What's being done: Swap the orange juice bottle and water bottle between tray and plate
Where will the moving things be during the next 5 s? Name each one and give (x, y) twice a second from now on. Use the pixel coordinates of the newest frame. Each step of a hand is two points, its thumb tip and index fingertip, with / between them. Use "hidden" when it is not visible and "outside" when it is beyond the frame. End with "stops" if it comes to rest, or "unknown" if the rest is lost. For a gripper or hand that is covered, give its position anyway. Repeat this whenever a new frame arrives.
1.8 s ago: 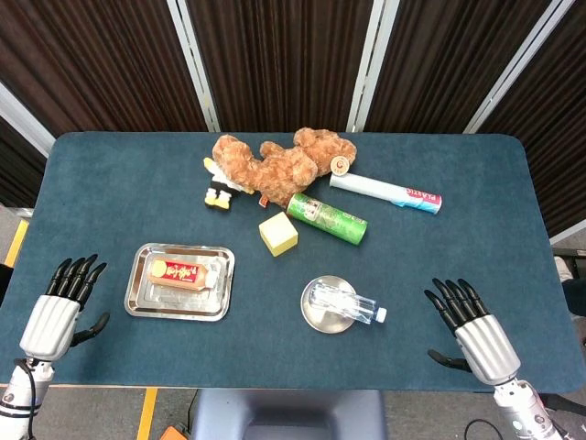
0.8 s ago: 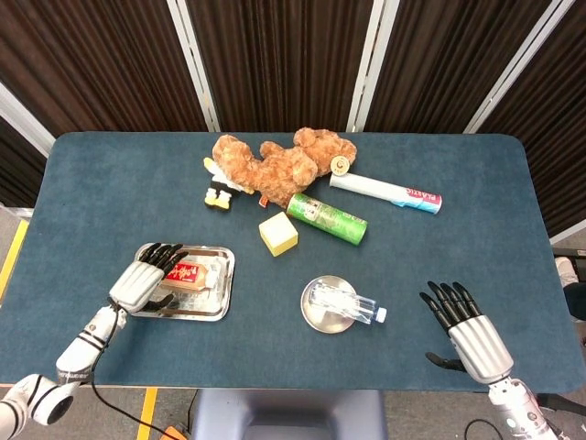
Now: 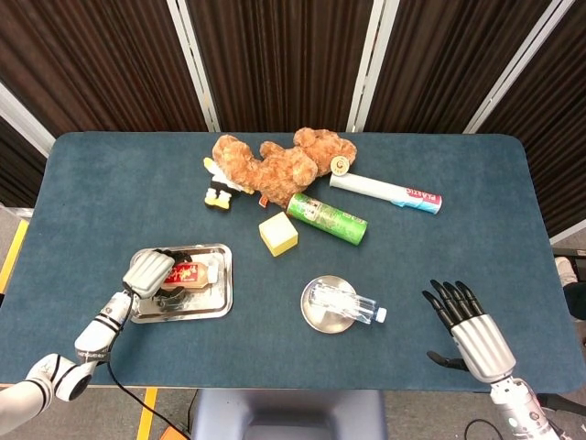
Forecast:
orange juice bottle: (183, 274) (215, 300) (270, 346) (274, 343) stops
clear water bottle: (346, 303) (346, 303) (346, 303) (346, 303) (346, 303) (346, 303) (346, 303) (345, 305) (320, 290) (289, 276) (274, 274)
left robot hand: (182, 289)/(191, 259) (200, 321)/(225, 284) (257, 359)/(281, 329) (260, 352)/(287, 319) (244, 340)/(271, 303) (154, 312)/(165, 269) (138, 309)/(145, 265) (135, 308)/(140, 264) (132, 306)/(137, 262) (128, 304)/(133, 259) (126, 303)/(131, 258)
right robot hand: (428, 352)/(422, 291) (424, 357)/(418, 296) (425, 359)/(418, 297) (424, 360)/(417, 298) (418, 357)/(411, 295) (382, 338)/(374, 278) (346, 325)/(338, 276) (335, 320)/(332, 279) (310, 304)/(307, 267) (281, 289)/(274, 254) (267, 285)/(258, 252)

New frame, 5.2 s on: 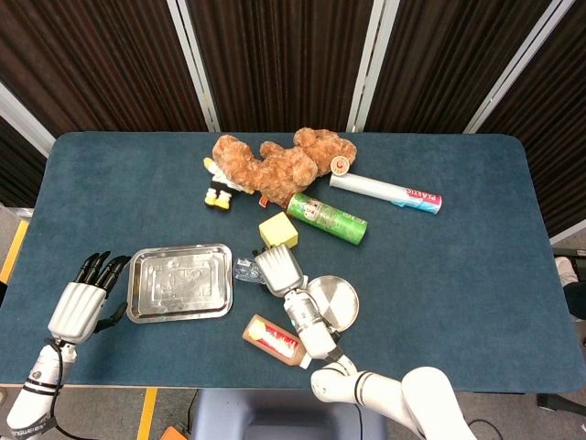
orange juice bottle: (277, 341) (277, 341) (277, 341) (277, 341) (277, 341) (277, 341) (276, 342) (272, 345) (282, 315) (328, 297) (337, 304)
yellow cube: (278, 234) (272, 220) (271, 229) stops
left robot hand: (125, 302)/(130, 258) (124, 301)/(127, 256) (125, 302)/(129, 257) (128, 303)/(132, 258) (131, 305)/(137, 260) (130, 305)/(135, 260) (128, 305)/(133, 260) (125, 303)/(130, 258) (128, 304)/(134, 260) (134, 306)/(142, 262) (135, 307)/(144, 263)
right robot hand: (264, 285)/(254, 252) (263, 284)/(247, 235) (261, 293)/(245, 239) (297, 322)/(278, 265) (317, 365)/(295, 306) (298, 373)/(283, 314) (282, 370)/(271, 316) (273, 365)/(266, 322) (284, 338)/(277, 293) (327, 317)/(320, 276) (338, 323)/(330, 282)

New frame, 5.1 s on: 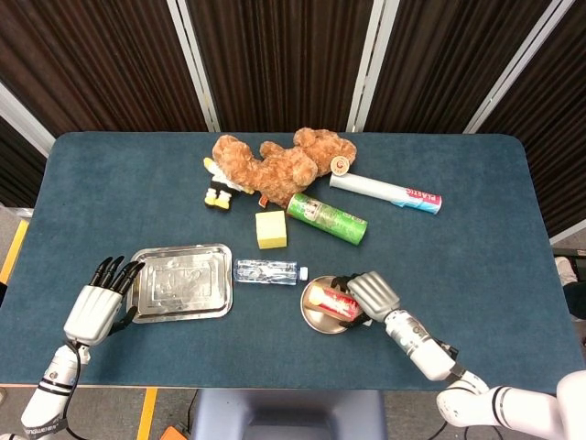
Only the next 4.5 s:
clear water bottle: (269, 271) (269, 271) (269, 271) (269, 271) (269, 272) (266, 272) (254, 266) (215, 263) (190, 270) (187, 267)
left robot hand: (136, 307)/(145, 263) (134, 306)/(142, 262) (167, 311)/(179, 267) (225, 302)/(244, 263) (256, 294)/(277, 259) (251, 288)/(269, 258) (237, 285)/(254, 252) (198, 284)/(212, 248) (174, 293)/(186, 259) (169, 295)/(182, 255)
right robot hand: (341, 324)/(331, 283) (353, 327)/(337, 273) (386, 327)/(378, 266) (426, 338)/(427, 273) (431, 342)/(431, 276) (429, 344)/(427, 278) (426, 346)/(424, 280) (422, 350)/(418, 285) stops

